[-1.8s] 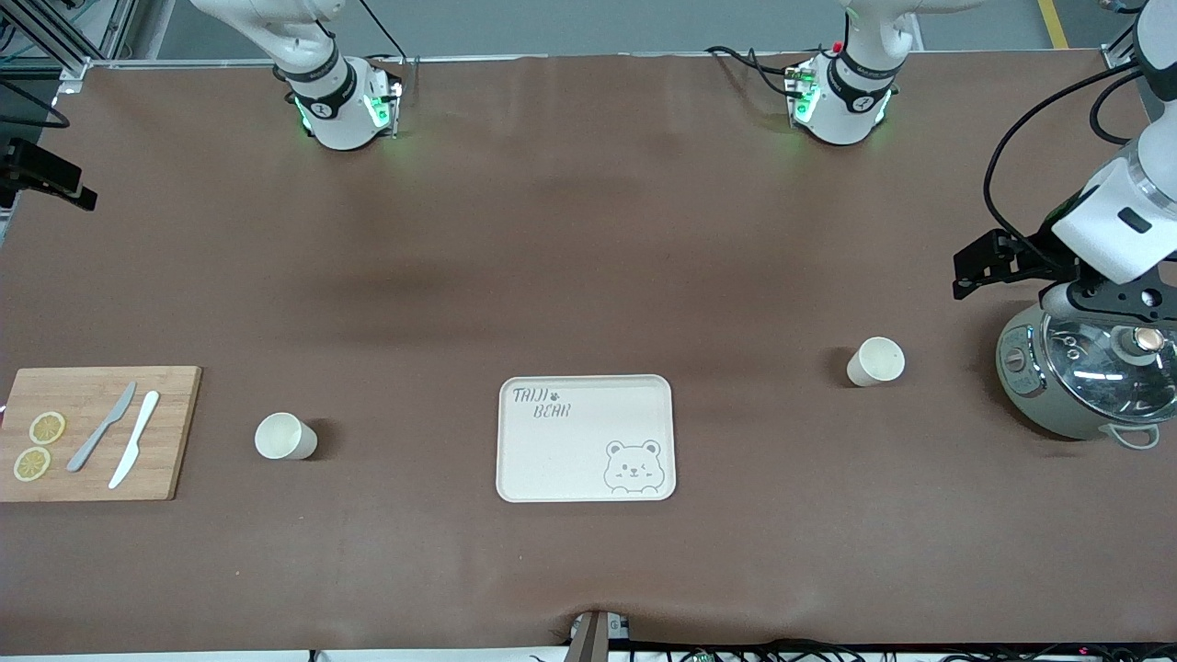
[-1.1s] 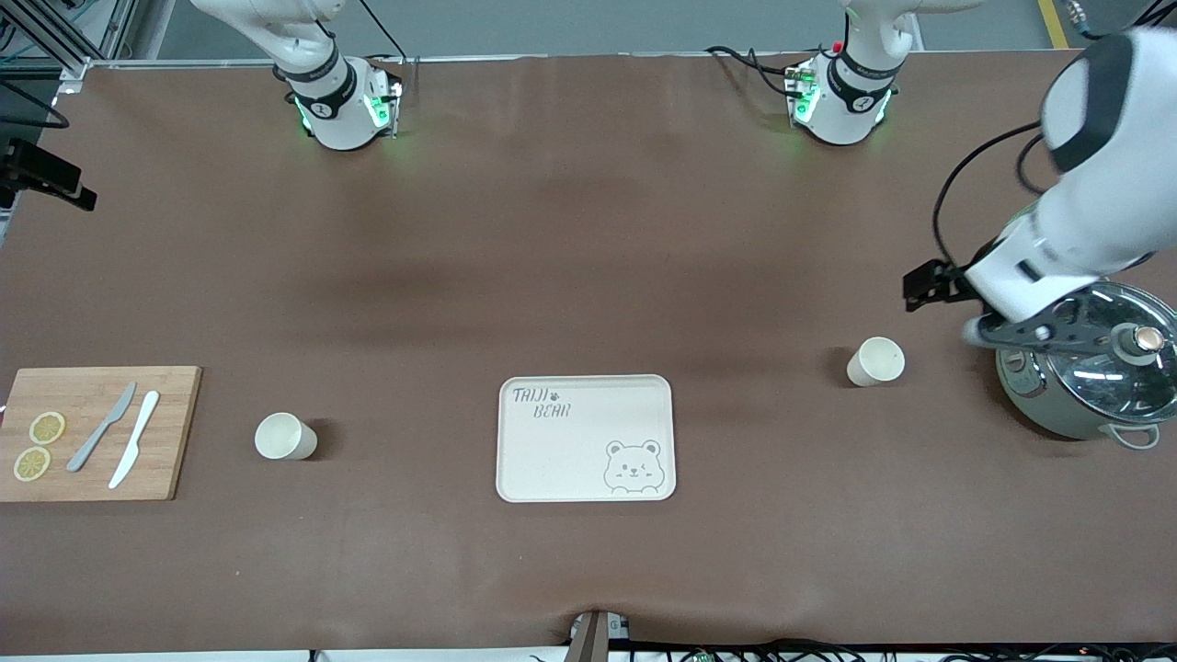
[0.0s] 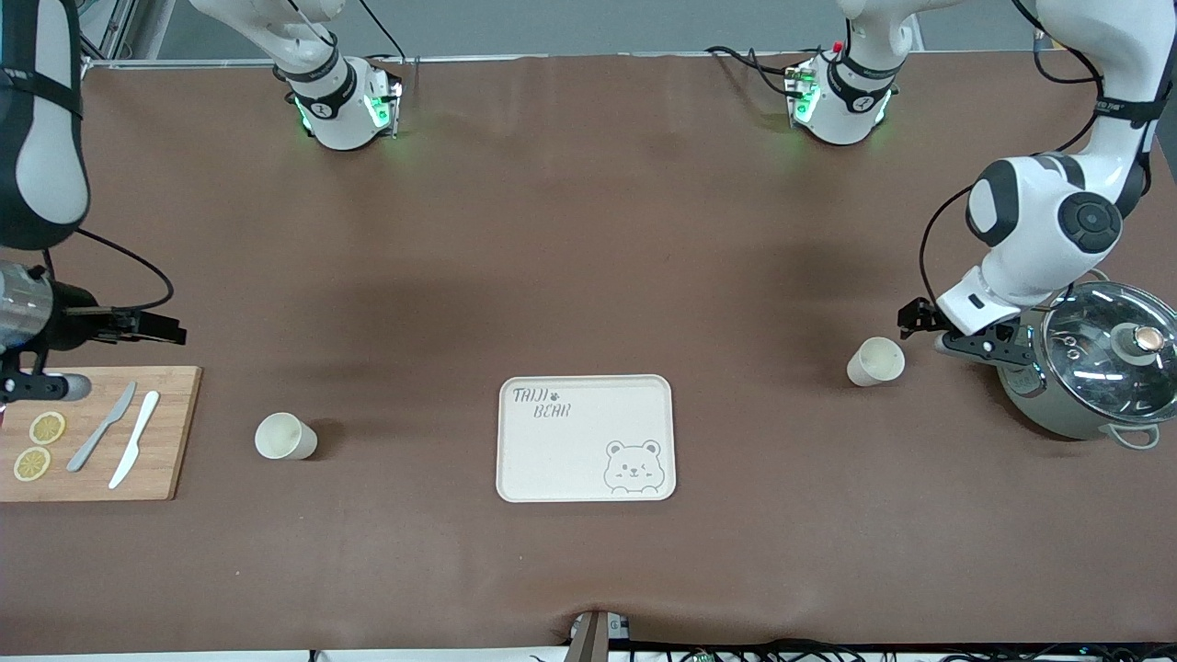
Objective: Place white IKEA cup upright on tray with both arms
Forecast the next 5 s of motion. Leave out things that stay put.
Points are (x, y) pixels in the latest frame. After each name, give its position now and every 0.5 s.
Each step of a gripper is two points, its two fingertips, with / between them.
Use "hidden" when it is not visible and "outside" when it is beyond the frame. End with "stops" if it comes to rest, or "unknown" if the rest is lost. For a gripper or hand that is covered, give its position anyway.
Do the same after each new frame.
white cup: (875, 362) (875, 362) (875, 362) (875, 362) (875, 362) (874, 368) (822, 388) (735, 396) (672, 397) (649, 396) (643, 400)
robot's left gripper: (904, 336)/(957, 347) (885, 356)/(937, 368) (873, 367)/(924, 379) (868, 367)/(916, 379) (874, 371)/(902, 377) (885, 379)/(887, 380) (833, 395)/(835, 395) (745, 405)/(747, 404) (680, 399)/(683, 399) (660, 399)/(662, 398) (651, 404)/(654, 404)
robot's right gripper: (120, 337)/(182, 338) (126, 376)/(190, 375) (126, 432)/(186, 429) (187, 447)/(240, 443) (214, 448)/(266, 442) (210, 447)/(263, 440) (220, 444)/(271, 437) (234, 440)/(283, 433) (237, 440)/(286, 433) (240, 441)/(289, 434) (250, 442)/(287, 436)

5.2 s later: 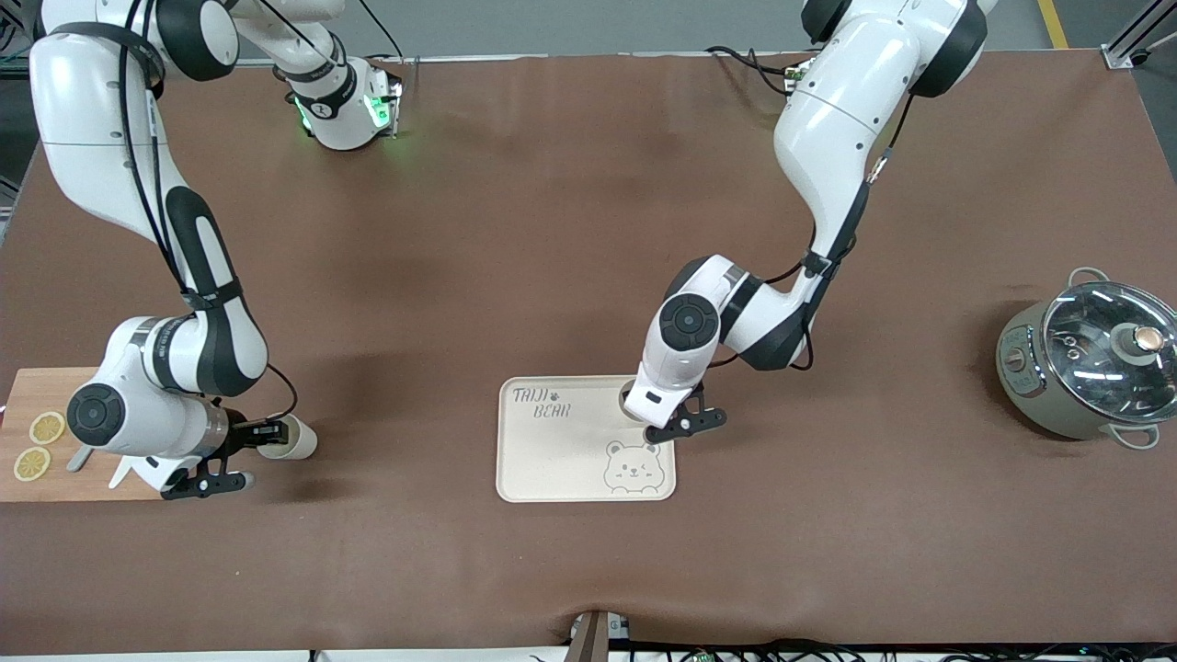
white cup: (285, 436) (285, 436) (298, 445) (368, 447) (462, 429) (501, 427) (524, 426) (532, 426) stops
robot's left gripper: (652, 408)/(660, 406) (640, 423)/(682, 410) (677, 427)/(728, 408) (824, 448)/(883, 439) (986, 443)/(1048, 442) (1041, 363)/(1108, 362) (1048, 322)/(1118, 318) (1052, 299)/(1122, 293) (1027, 300)/(1098, 298) (995, 305)/(1066, 306) (1014, 303)/(1088, 308)
robot's right gripper: (256, 442)/(284, 438) (270, 442)/(272, 442) (280, 450)/(282, 450) (349, 448)/(351, 449) (451, 428)/(453, 428) (501, 422)/(503, 423) (510, 426)/(512, 426) (524, 423)/(526, 423) (523, 423)/(531, 424) (496, 420)/(538, 431) (420, 353)/(479, 365)

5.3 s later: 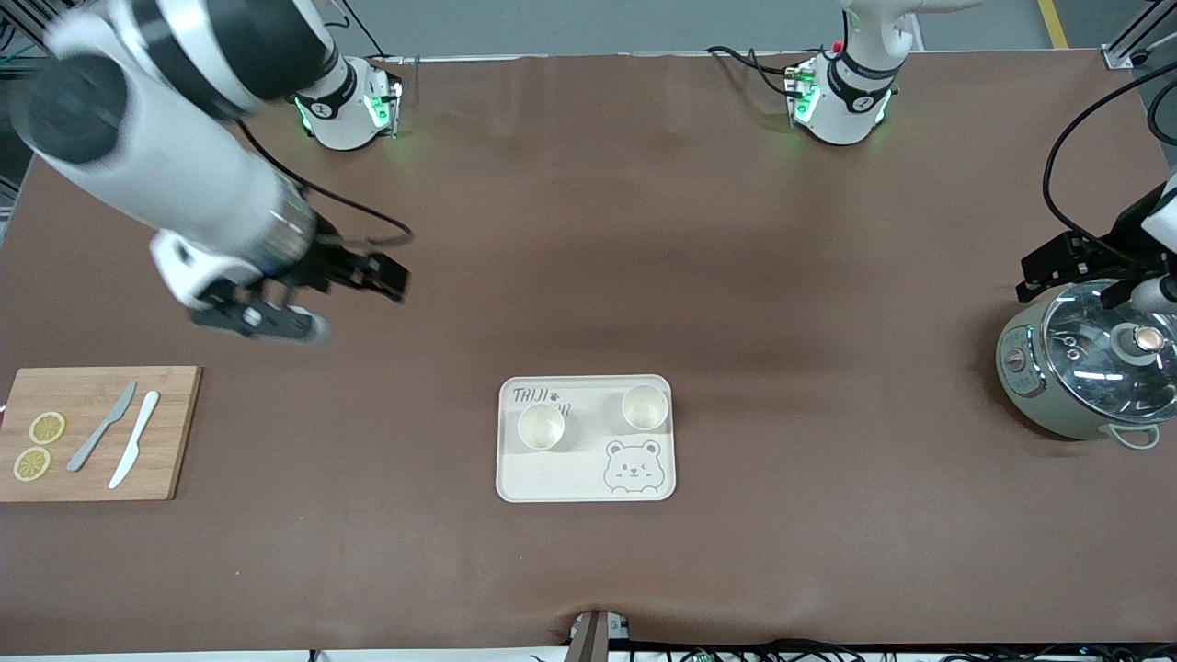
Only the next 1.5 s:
robot's left gripper: (1021, 297)/(1098, 303) (1009, 272)/(1086, 277) stops
robot's right gripper: (329, 284)/(396, 291) (100, 203)/(174, 208) (31, 210)/(107, 215) (27, 203)/(106, 203)

